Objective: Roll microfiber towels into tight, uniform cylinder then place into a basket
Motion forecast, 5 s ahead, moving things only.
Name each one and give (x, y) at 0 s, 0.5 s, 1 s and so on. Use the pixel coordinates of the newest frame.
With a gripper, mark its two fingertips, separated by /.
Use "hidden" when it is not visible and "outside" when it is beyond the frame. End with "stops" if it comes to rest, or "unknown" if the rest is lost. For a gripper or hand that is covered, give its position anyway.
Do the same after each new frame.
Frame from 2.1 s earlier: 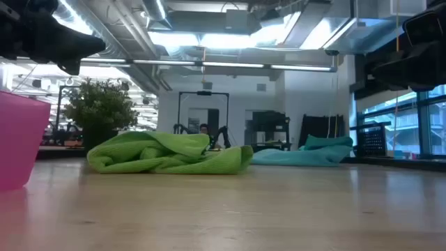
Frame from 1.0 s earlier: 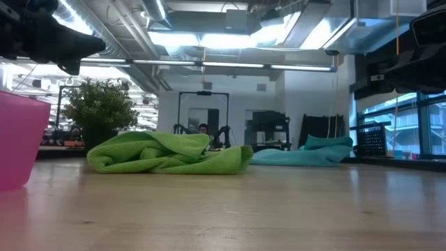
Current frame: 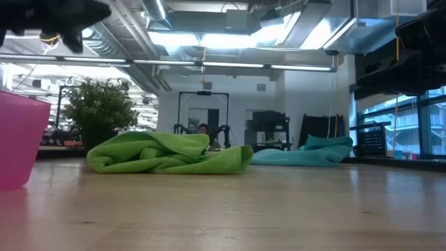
robot's left gripper: (111, 7)/(110, 5) outside outside outside (166, 5)/(166, 5) (168, 50)/(168, 50) (171, 80)/(170, 76) (181, 103)/(179, 101) (182, 127)/(180, 126) (182, 146)/(179, 149) (180, 155)/(177, 158)
robot's right gripper: (358, 82)/(358, 82) (343, 65)/(342, 65) (340, 40)/(340, 40) (340, 42)/(340, 42) (339, 28)/(339, 28) (340, 8)/(340, 9) (343, 0)/(343, 1) (344, 8)/(343, 8) (344, 8)/(344, 8) (344, 10)/(344, 11) (344, 14)/(344, 14)

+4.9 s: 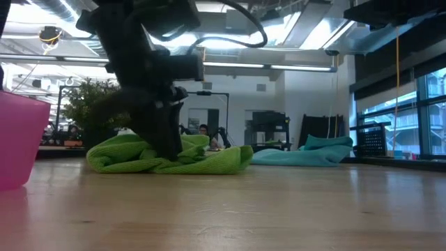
green microfiber towel: (168, 155) (168, 155) (176, 149) (194, 129) (178, 119) (173, 121) (173, 117) (183, 124) (185, 125) (186, 121) (187, 115)
robot's left gripper: (181, 155)/(177, 159) (180, 156)/(179, 157) (223, 105)/(223, 105) (215, 35)/(216, 35) (143, 23)/(143, 23) (139, 29)/(139, 29) (146, 28)/(146, 28) (164, 40)/(164, 40) (173, 41)/(173, 41) (165, 28)/(165, 28) (174, 24)/(174, 24)
robot's right gripper: (344, 14)/(344, 14) (344, 14)/(344, 14) (344, 14)/(344, 15) (345, 10)/(345, 11) (344, 11)/(344, 12) (329, 28)/(329, 28) (289, 32)/(289, 34) (234, 22)/(234, 29) (192, 42)/(195, 48) (189, 41)/(194, 47) (185, 46)/(190, 52)

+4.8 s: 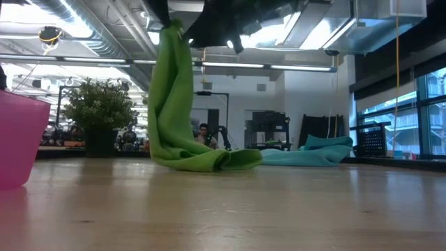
green microfiber towel: (185, 119) (190, 111) (188, 104) (186, 98) (186, 91) (186, 83) (181, 81) (180, 81) (180, 81) (183, 85) (192, 88)
robot's left gripper: (168, 27)/(168, 27) (172, 17)/(172, 17) (172, 1)/(172, 1) outside outside outside outside outside outside outside outside
robot's right gripper: (187, 37)/(192, 43) (189, 56)/(195, 61) (192, 58)/(199, 63) (183, 57)/(190, 62) (193, 72)/(201, 75) (200, 78)/(207, 80) (208, 86)/(216, 87) (221, 88)/(228, 89) (229, 94)/(233, 94) (237, 69)/(238, 69) (236, 23)/(236, 23)

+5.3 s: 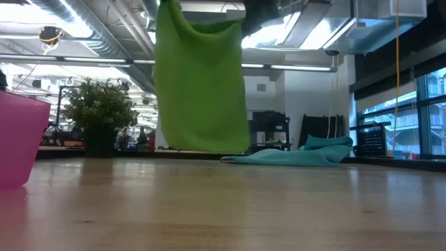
green microfiber towel: (201, 84) (201, 102) (191, 115) (187, 128) (191, 137) (193, 146) (192, 153) (195, 157) (197, 159) (195, 160) (192, 161)
robot's left gripper: (164, 3)/(164, 3) (158, 26)/(158, 26) (119, 54)/(119, 54) (107, 82)/(107, 82) (118, 110)/(118, 110) (130, 121)/(130, 121) (134, 122)/(134, 122) (140, 121)/(145, 122) (137, 144)/(140, 143) (118, 166)/(122, 166) (108, 170)/(111, 168)
robot's right gripper: (243, 35)/(243, 35) (258, 61)/(258, 61) (275, 97)/(275, 98) (270, 119)/(270, 119) (259, 126)/(259, 126) (257, 136)/(257, 136) (254, 135)/(256, 135) (253, 133)/(255, 136) (256, 150)/(258, 155) (261, 162)/(264, 165) (250, 157)/(255, 158)

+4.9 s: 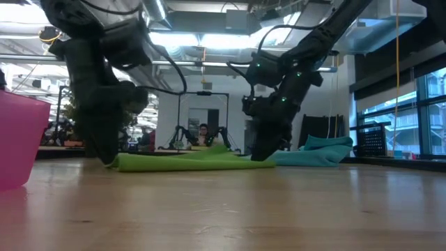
green microfiber towel: (194, 160) (186, 161) (179, 162) (171, 163) (168, 163) (168, 163) (168, 163) (168, 163) (168, 163) (169, 163) (171, 158)
robot's left gripper: (107, 170)/(110, 169) (115, 145)/(119, 144) (101, 164)/(105, 164) (100, 165)/(105, 163) (109, 154)/(114, 150) (116, 108)/(118, 102) (117, 85)/(117, 78) (118, 83)/(116, 77) (115, 86)/(113, 80) stops
robot's right gripper: (253, 159)/(257, 160) (241, 131)/(244, 138) (242, 162)/(245, 166) (231, 161)/(235, 162) (223, 130)/(227, 133) (241, 106)/(233, 111) (253, 103)/(238, 109) (213, 128)/(201, 127) (208, 169)/(196, 163) (202, 177)/(201, 176) (194, 151)/(194, 152)

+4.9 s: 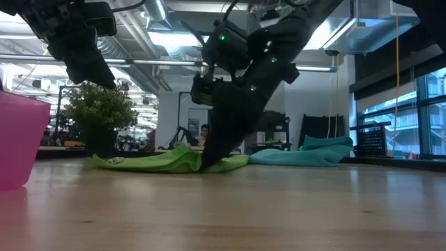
green microfiber towel: (171, 161) (167, 146) (187, 153) (198, 151) (207, 152) (207, 153) (204, 156) (203, 157) (201, 158) (199, 159) (197, 160)
robot's left gripper: (114, 87)/(113, 81) (114, 87)/(112, 81) (114, 87)/(113, 81) (115, 88)/(113, 82) (116, 89)/(116, 83) (118, 90)/(118, 84) (125, 87)/(126, 81) (153, 112)/(156, 108) (170, 130)/(175, 128) (173, 127)/(177, 124) (174, 120)/(176, 116)
robot's right gripper: (202, 166)/(202, 166) (181, 119)/(181, 119) (204, 134)/(204, 134) (216, 126)/(216, 126) (238, 131)/(239, 131) (245, 134)/(247, 135) (236, 119)/(243, 122) (233, 127)/(238, 131) (230, 148)/(234, 150) (250, 167)/(251, 171) (244, 149)/(243, 153)

